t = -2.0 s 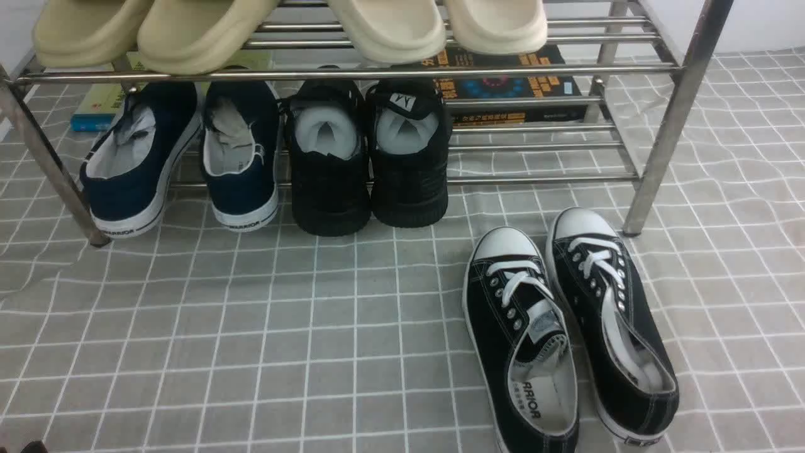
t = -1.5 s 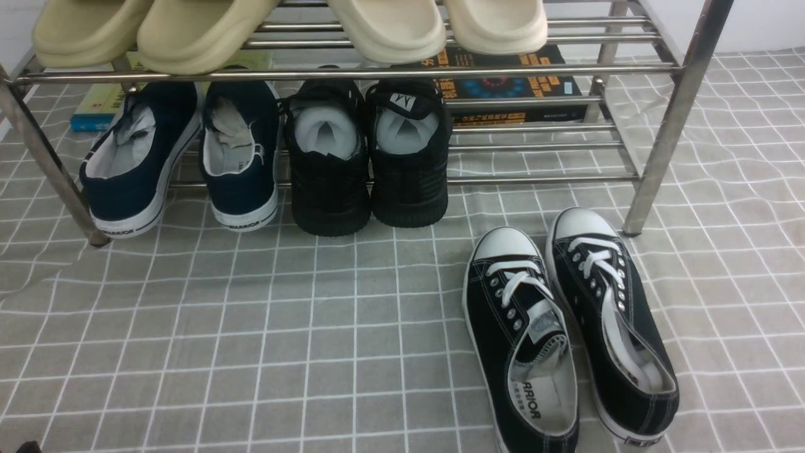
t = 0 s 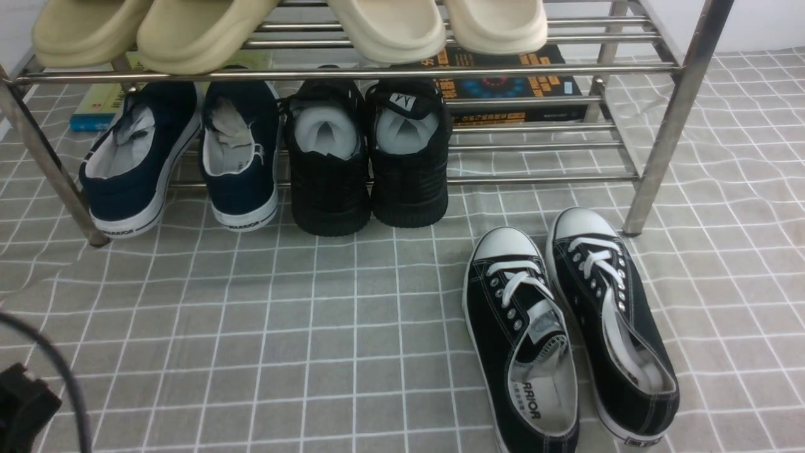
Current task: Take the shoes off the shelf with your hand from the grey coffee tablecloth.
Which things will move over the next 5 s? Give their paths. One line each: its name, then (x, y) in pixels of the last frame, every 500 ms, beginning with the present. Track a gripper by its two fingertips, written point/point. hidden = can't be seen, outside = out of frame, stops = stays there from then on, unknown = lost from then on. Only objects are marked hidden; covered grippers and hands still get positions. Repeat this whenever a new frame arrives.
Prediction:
navy slip-on shoe: (142, 157) (142, 157) (142, 157) (142, 158) (143, 161) (126, 219) (104, 292) (100, 325) (99, 337) stops
navy slip-on shoe: (240, 150) (240, 150) (240, 150) (240, 150) (240, 150) (240, 150) (240, 150) (240, 150) (240, 150) (240, 150) (214, 172)
robot's left gripper: (37, 400)/(38, 400) outside/(24, 163) (49, 211)/(90, 175) (76, 214)/(111, 180) (85, 215)/(115, 186) (85, 251)/(90, 247) (18, 363)/(25, 357) (22, 403)/(36, 388) (14, 286)/(75, 240) (170, 197)/(209, 158) (203, 202)/(214, 191)

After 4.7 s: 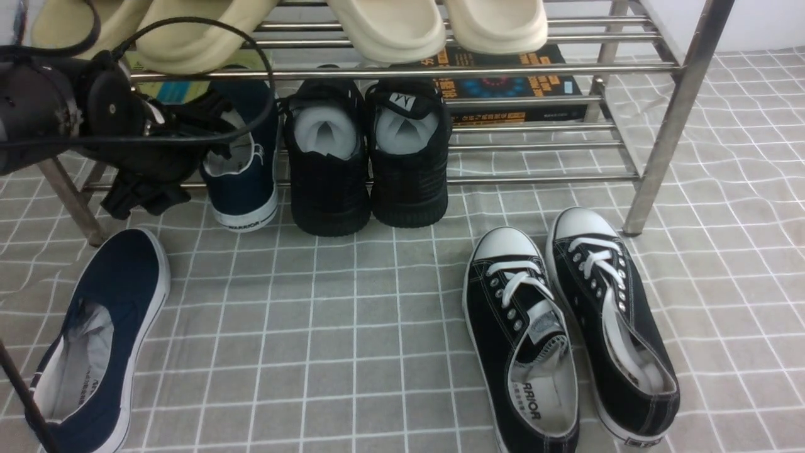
navy slip-on shoe: (240, 150) (197, 187) (180, 255) (188, 313) (210, 325) (218, 336) stops
robot's left gripper: (187, 189)/(222, 153) (182, 212)/(185, 210) (114, 347)/(118, 344) (147, 367)/(150, 365) (163, 372)/(167, 369) (152, 386)/(172, 374) (52, 349)/(68, 344) (80, 385)/(81, 385) (54, 381)/(56, 381) (64, 447)/(69, 447) outside

